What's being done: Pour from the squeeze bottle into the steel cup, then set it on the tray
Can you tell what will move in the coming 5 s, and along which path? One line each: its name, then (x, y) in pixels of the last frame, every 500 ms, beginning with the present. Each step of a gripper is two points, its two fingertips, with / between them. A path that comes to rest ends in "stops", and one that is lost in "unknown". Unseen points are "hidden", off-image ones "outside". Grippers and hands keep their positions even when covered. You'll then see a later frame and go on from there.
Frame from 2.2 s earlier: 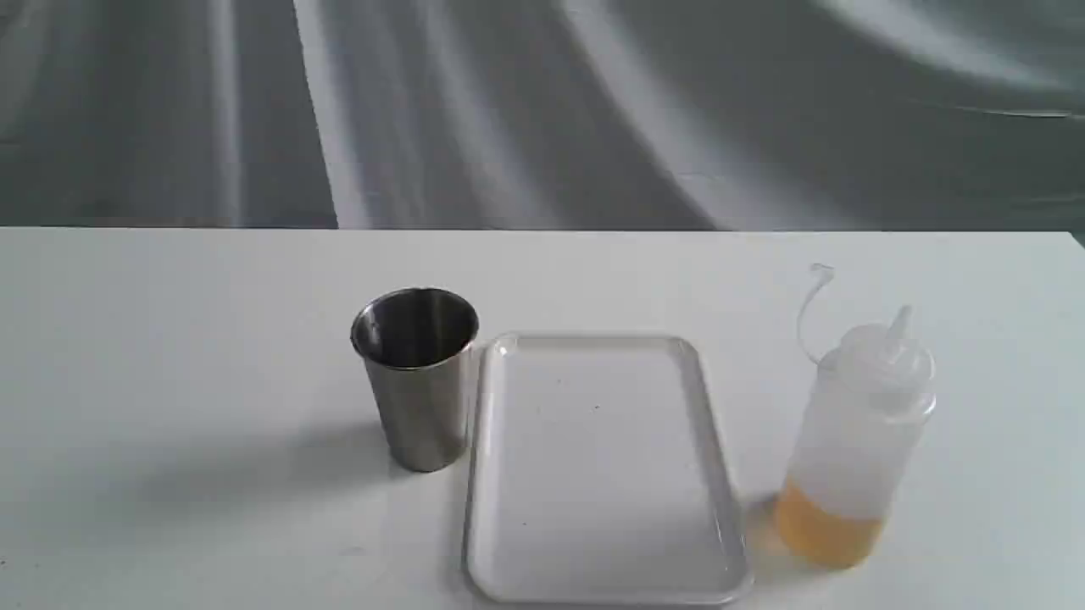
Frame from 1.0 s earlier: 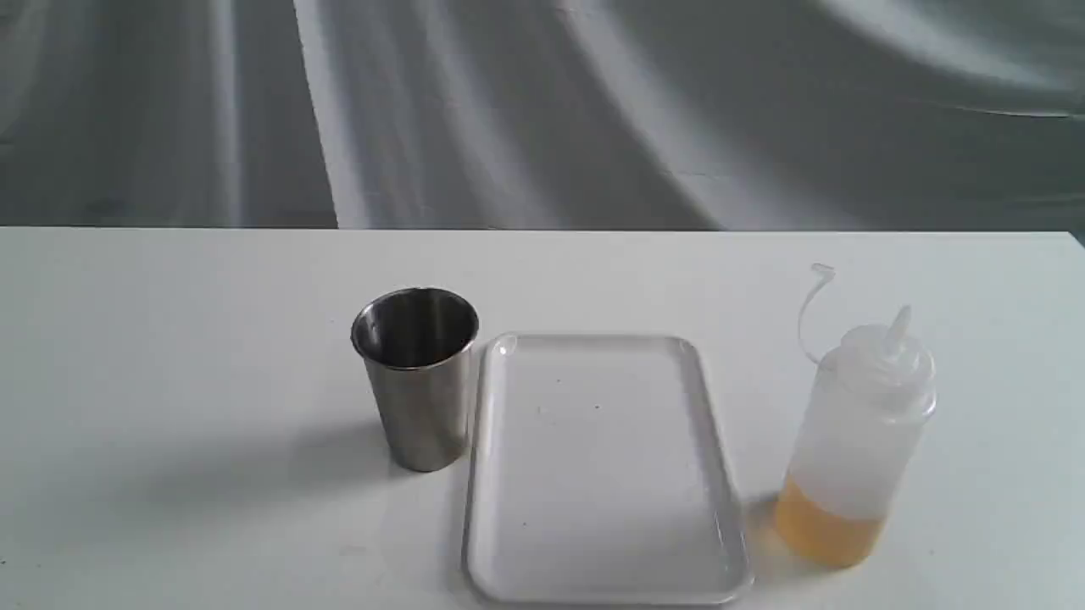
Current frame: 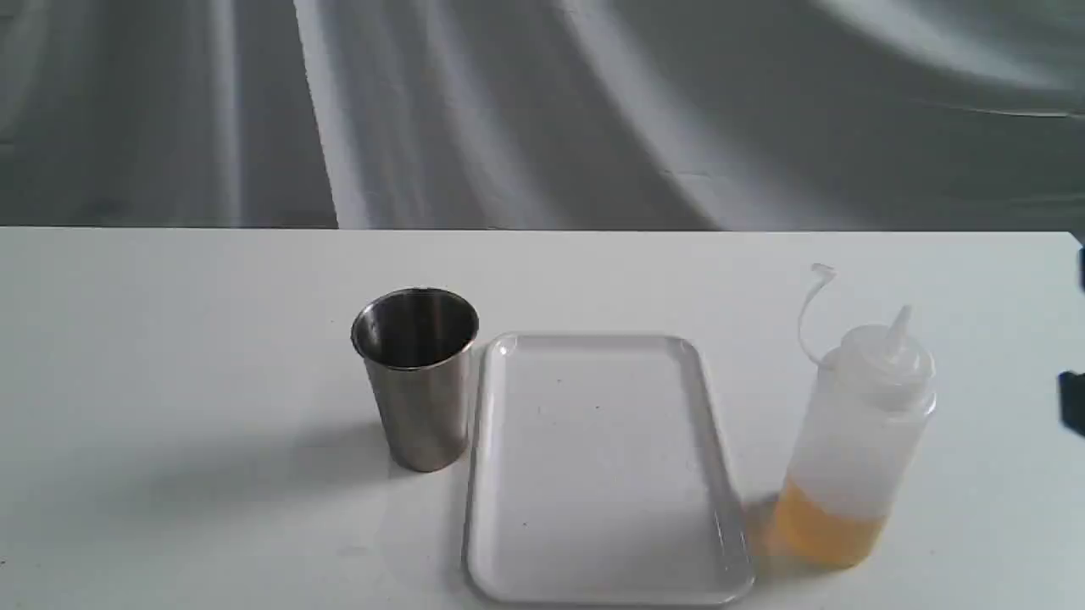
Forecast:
translucent squeeze bottle with amber liquid: (856, 442) (856, 442) (856, 442) (856, 442) (856, 442) (856, 442) (856, 442) (855, 442) (850, 441) (857, 408) (888, 290)
robot's right gripper: outside (991, 475)/(991, 475) (954, 534)/(954, 534) (904, 553)/(973, 526) (865, 554)/(1011, 522) (834, 533)/(972, 504) (801, 492)/(931, 465) (767, 461)/(888, 437) (783, 455)/(872, 438) (788, 442)/(879, 425) (838, 336)/(942, 311)

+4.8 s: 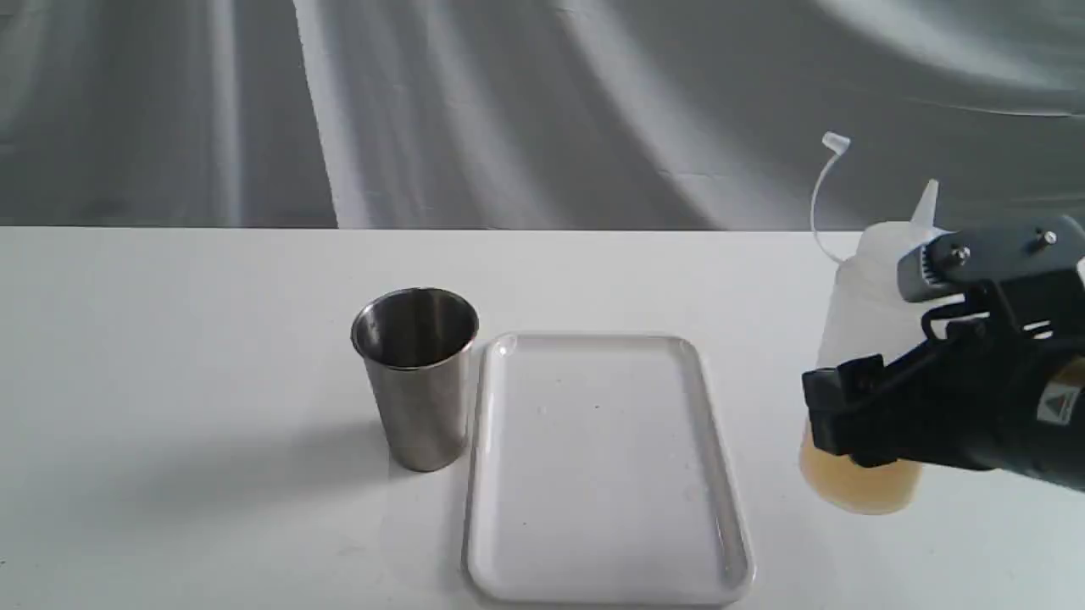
translucent squeeze bottle with amber liquid: (880, 361) (900, 185) (639, 185) (588, 223) (578, 217) (570, 210) (564, 206) (571, 217) (583, 213) (592, 207) (587, 179)
robot's right gripper: (814, 396)/(912, 376) (827, 227)/(933, 178) (607, 238)/(677, 157) (588, 279)/(630, 187) (577, 260)/(618, 169) (557, 254)/(592, 161) (566, 236)/(586, 141) (576, 257)/(585, 165) (593, 253)/(603, 162) (609, 249)/(620, 158) (605, 216)/(606, 123)

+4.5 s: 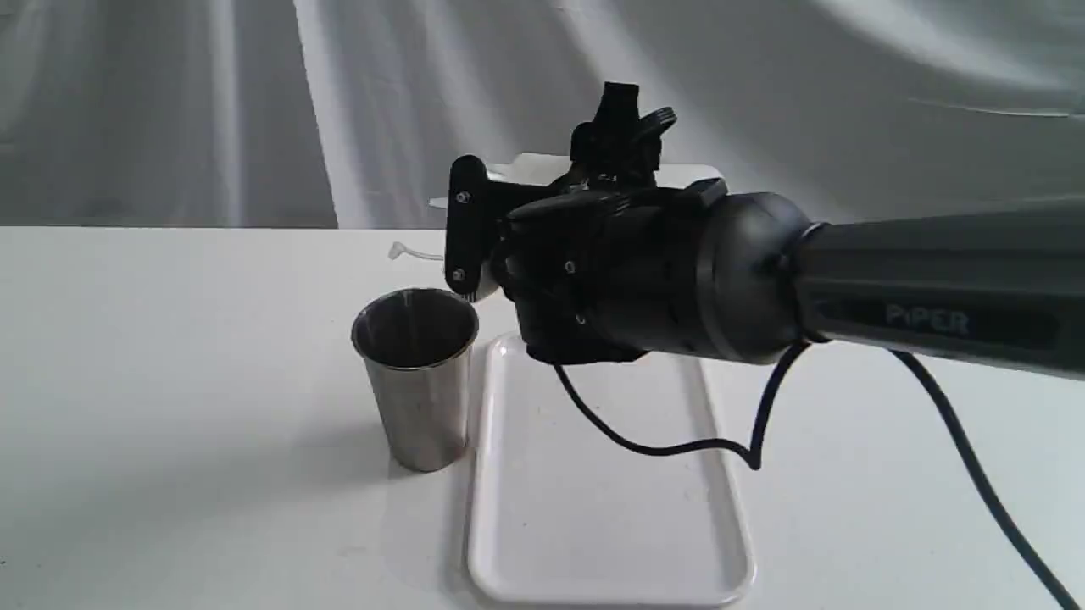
translucent squeeze bottle with amber liquid: (592, 207) (587, 179) (582, 151) (581, 144) (575, 143) (558, 147) stops
robot's right gripper: (609, 249)/(620, 158) (605, 216)/(606, 123) (599, 181)/(584, 88) (607, 178)/(575, 91) (593, 183)/(552, 98) (589, 182)/(539, 102) (589, 181)/(538, 102) (589, 181)/(538, 102) (592, 180)/(541, 101) (586, 182)/(532, 105) (586, 182)/(531, 106)

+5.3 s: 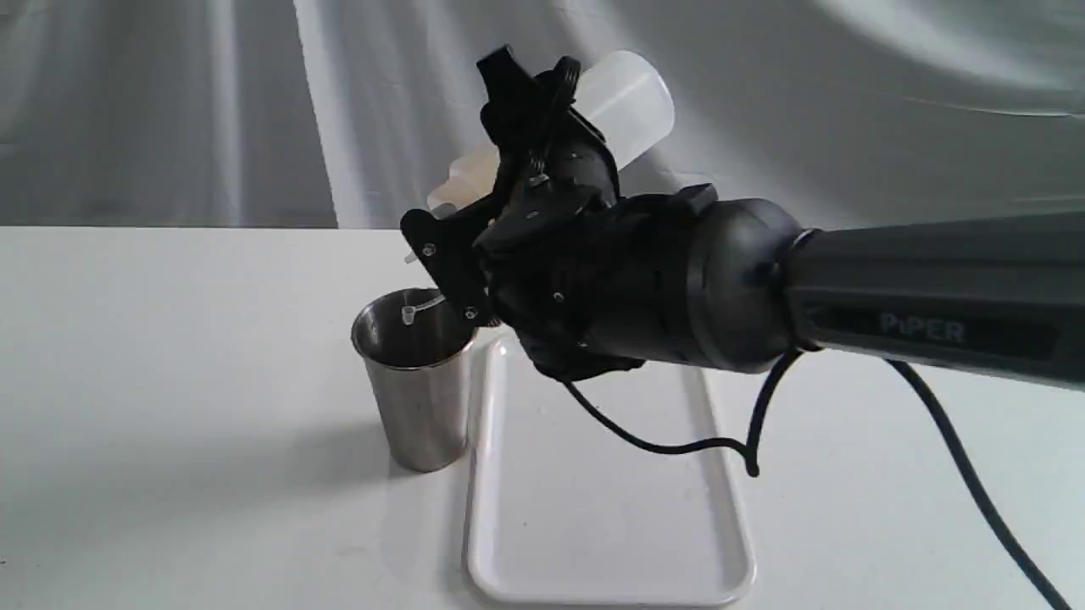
translucent squeeze bottle with amber liquid: (551, 147) (538, 152) (593, 118) (664, 56) (753, 25) (778, 34) (726, 24) (669, 146) (650, 248) (637, 316) (613, 360)
robot's right gripper: (582, 184)/(534, 104) (556, 192)/(553, 99) (568, 155)/(621, 72) (597, 67)/outside (691, 25)/outside (710, 56)/(828, 10) (663, 30)/(768, 5) (611, 178)/(695, 159) (600, 289)/(677, 260) (588, 355)/(660, 322) (573, 387)/(641, 350)

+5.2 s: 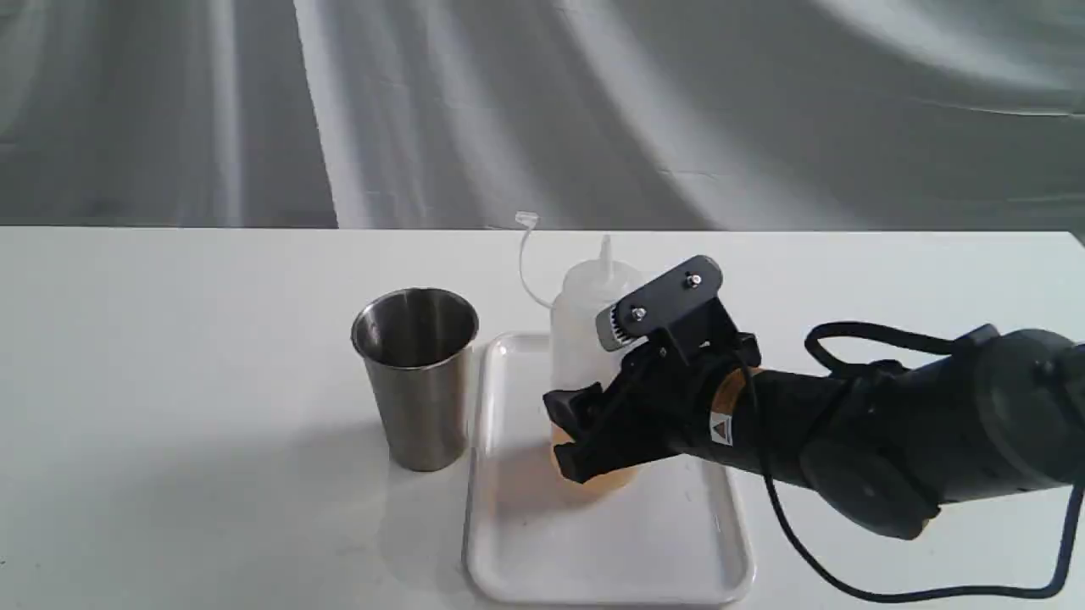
robot's right gripper: (558, 401)/(625, 360) (559, 410)/(624, 366) (561, 414)/(627, 370) (561, 414)/(627, 370) (552, 421)/(633, 358) (548, 308)/(650, 237) (649, 105)/(787, 25) (957, 60)/(961, 58) outside outside outside

